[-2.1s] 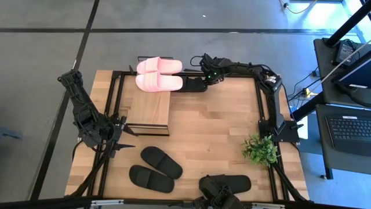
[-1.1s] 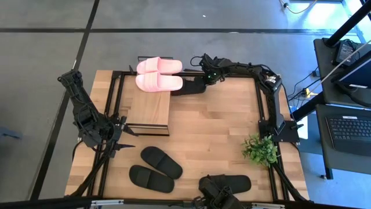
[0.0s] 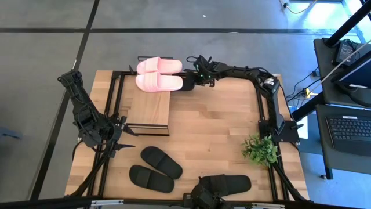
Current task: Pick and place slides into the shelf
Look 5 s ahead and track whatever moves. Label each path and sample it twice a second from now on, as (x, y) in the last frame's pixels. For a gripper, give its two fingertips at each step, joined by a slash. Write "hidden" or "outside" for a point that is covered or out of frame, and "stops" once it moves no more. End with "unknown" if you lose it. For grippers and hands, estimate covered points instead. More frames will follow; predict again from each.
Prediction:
black slide sandal: (173, 85) (170, 85) (166, 85) stops
robot's right gripper: (193, 83)/(194, 83) (190, 82)/(190, 82) (186, 85)/(187, 85) (186, 83)/(187, 83) (185, 83)/(186, 83) (185, 82)/(186, 83) (183, 82)/(187, 83) (187, 79)/(191, 80) (189, 83)/(192, 80) (188, 88)/(189, 83) (189, 88)/(189, 83)

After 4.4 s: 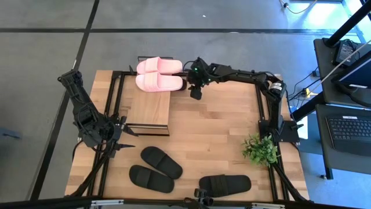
robot's right gripper: (189, 89)/(189, 84) (189, 87)/(189, 82) (187, 89)/(188, 84) (186, 87)/(187, 82) (187, 86)/(188, 82) (196, 92)/(198, 88) (203, 126)/(205, 121) (206, 170)/(209, 165) (216, 180)/(222, 178) (222, 186)/(228, 183) (223, 186)/(229, 184)

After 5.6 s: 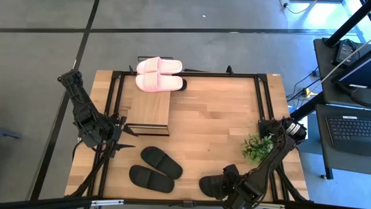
black slide sandal: (225, 185) (224, 186) (222, 186) (224, 187) (226, 187) (223, 185) (216, 180) stops
robot's right gripper: (223, 186)/(229, 184) (221, 188)/(226, 186) (221, 189)/(224, 188) (225, 189)/(228, 187) (227, 188)/(230, 187) (227, 187)/(227, 187) (219, 181)/(219, 181) (213, 170)/(213, 170) (212, 174)/(216, 172) (212, 176)/(221, 171) (208, 184)/(214, 179)

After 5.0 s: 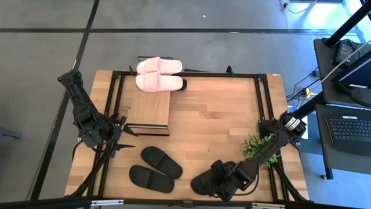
black slide sandal: (214, 179) (215, 178) (213, 170) (209, 140) (201, 110) (203, 100) (200, 101) (199, 100) (198, 99) (196, 99) (193, 100)
robot's right gripper: (208, 184)/(214, 179) (208, 182)/(209, 181) (204, 173)/(204, 172) (197, 143)/(198, 143) (192, 114)/(192, 114) (194, 100)/(194, 100) (191, 100)/(191, 100) (187, 96)/(188, 96) stops

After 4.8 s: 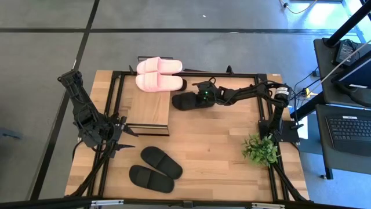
robot's right gripper: (186, 98)/(189, 98) (185, 96)/(190, 96) (186, 96)/(190, 95) (188, 98)/(191, 95) (191, 110)/(192, 102) (189, 109)/(190, 102) (189, 109)/(188, 101) (184, 111)/(185, 103) (182, 110)/(182, 103) (179, 106)/(180, 98) (188, 111)/(189, 103)

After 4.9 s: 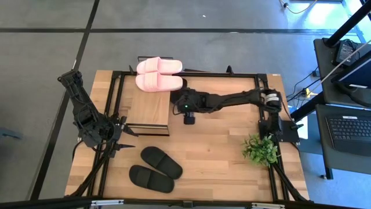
black slide sandal: (190, 98) (190, 98) (190, 98) (191, 98) (191, 98) (184, 98) (177, 98) (171, 98) (167, 98) stops
robot's right gripper: (181, 109)/(182, 102) (207, 103)/(208, 96) (213, 101)/(213, 94) (212, 102)/(213, 96) (215, 104)/(216, 97) (209, 102)/(210, 96) (199, 103)/(199, 96) (193, 104)/(194, 97) (189, 103)/(190, 96) (194, 100)/(196, 94) (181, 131)/(181, 122)

